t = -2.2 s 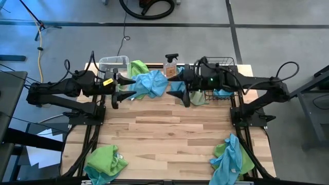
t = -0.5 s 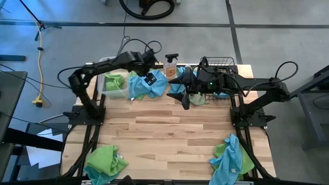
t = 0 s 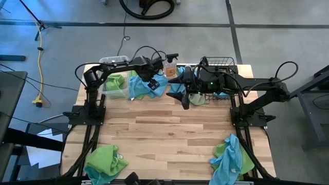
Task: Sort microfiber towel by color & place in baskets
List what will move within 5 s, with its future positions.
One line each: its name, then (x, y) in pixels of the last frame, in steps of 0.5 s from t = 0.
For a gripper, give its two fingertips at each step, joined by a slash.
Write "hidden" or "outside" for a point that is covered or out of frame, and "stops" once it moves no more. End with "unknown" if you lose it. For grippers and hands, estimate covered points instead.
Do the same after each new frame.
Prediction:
blue microfiber towel: (148, 84) (148, 85) (148, 81) (149, 78) (148, 68) (148, 59) (151, 82) (154, 94) (157, 100) (157, 100) (165, 97)
robot's left gripper: (146, 80)/(151, 85) (147, 83)/(151, 86) (149, 84)/(149, 84) (148, 69)/(148, 69) (141, 54)/(141, 54) (141, 54)/(141, 54) (143, 75)/(143, 75) (147, 86)/(147, 86) (154, 90)/(154, 90) (153, 89)/(154, 90) (149, 87)/(150, 93)
robot's right gripper: (167, 94)/(169, 83) (167, 94)/(169, 83) (167, 94)/(169, 83) (167, 94)/(169, 83) (167, 94)/(168, 83) (166, 94)/(168, 83) (166, 92)/(167, 81) (162, 94)/(163, 82) (156, 99)/(157, 87) (157, 94)/(157, 94) (164, 93)/(164, 92)

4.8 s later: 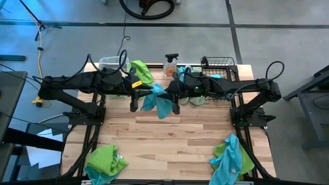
blue microfiber towel: (158, 101) (177, 90) (190, 84) (203, 77) (216, 69) (219, 58) (218, 68) (218, 76) (217, 80) stops
robot's left gripper: (153, 89)/(153, 92) (140, 83)/(141, 90) (132, 78)/(133, 85) (127, 79)/(128, 85) stops
robot's right gripper: (158, 95)/(158, 95) (177, 88)/(177, 88) (200, 87)/(200, 87) (217, 81)/(217, 81) (222, 63)/(222, 63) (223, 52)/(223, 52) (221, 63)/(221, 63) (221, 69)/(221, 69) (219, 80)/(219, 80) (216, 84)/(216, 84) (213, 86)/(218, 84)

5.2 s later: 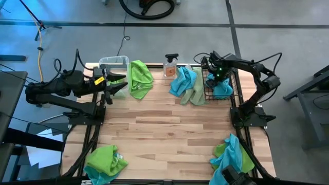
robot's right gripper: (213, 87)/(219, 83) (212, 79)/(218, 75) (209, 61)/(216, 56) (189, 68)/(193, 62) (183, 74)/(184, 66) (178, 82)/(178, 73) (190, 119)/(190, 114) (216, 146)/(223, 141) (226, 159)/(236, 154) (228, 160)/(237, 155) (226, 159)/(233, 154)

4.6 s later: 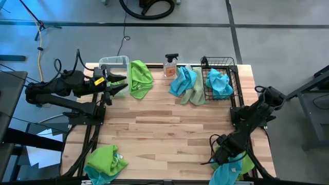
blue microfiber towel with tag: (227, 163) (227, 163) (226, 164) (216, 154) (202, 141) (188, 128) (173, 120) (169, 119) (167, 116) (163, 111) (156, 101)
robot's left gripper: (127, 78)/(128, 84) (127, 78)/(128, 84) (127, 78)/(128, 84) (127, 77)/(128, 84) (127, 77)/(128, 84) (137, 81)/(138, 89) (158, 96)/(155, 107) (167, 107)/(164, 117) (171, 110)/(168, 120) (169, 113)/(169, 113) (156, 95)/(156, 95)
robot's right gripper: (228, 159)/(237, 154) (227, 158)/(232, 155) (230, 160)/(230, 160) (224, 154)/(224, 154) (210, 138)/(210, 138) (194, 123)/(194, 123) (177, 116)/(177, 116) (168, 110)/(168, 110) (167, 108)/(167, 108) (167, 106)/(167, 106) (176, 101)/(177, 93)

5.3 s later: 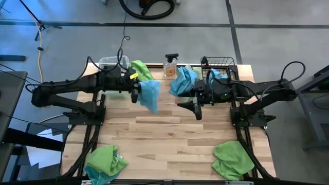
blue microfiber towel with tag: (149, 95) (155, 95) (157, 96) (159, 97) (160, 98) (160, 97) (162, 93) (172, 92) (199, 88) (217, 72) (219, 71)
robot's left gripper: (151, 87)/(151, 87) (154, 87)/(154, 87) (162, 88)/(162, 88) (166, 87)/(166, 87) (169, 89)/(169, 89) (169, 87)/(169, 91) (159, 86)/(158, 94) (135, 78)/(136, 86) (123, 72)/(126, 79) (122, 70)/(125, 77) (121, 68)/(125, 76)
robot's right gripper: (177, 104)/(178, 96) (169, 100)/(170, 91) (166, 100)/(167, 90) (161, 97)/(162, 87) (159, 100)/(159, 91) (159, 96)/(159, 95) (162, 92)/(162, 92) (173, 90)/(173, 90) (202, 90)/(202, 90) (219, 64)/(219, 64) (221, 66)/(221, 66)

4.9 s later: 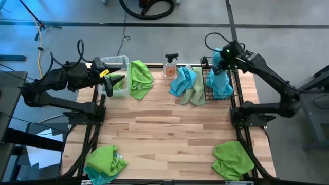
blue microfiber towel with tag: (219, 69) (218, 76) (217, 80) stops
robot's left gripper: (121, 69)/(125, 75) (121, 68)/(125, 76) (121, 68)/(125, 76) (121, 69)/(125, 76) (122, 68)/(125, 75) (132, 65)/(136, 73) (147, 63)/(150, 70) (152, 63)/(153, 71) (151, 69)/(152, 75) (146, 66)/(147, 72) (146, 67)/(147, 73)
robot's right gripper: (220, 64)/(220, 64) (217, 74)/(217, 74) (214, 79)/(216, 79) (212, 76)/(220, 75) (214, 69)/(222, 68) (198, 59)/(204, 55) (185, 69)/(189, 61) (182, 78)/(183, 69) (180, 76)/(182, 67) (181, 66)/(188, 63) (183, 74)/(189, 69)

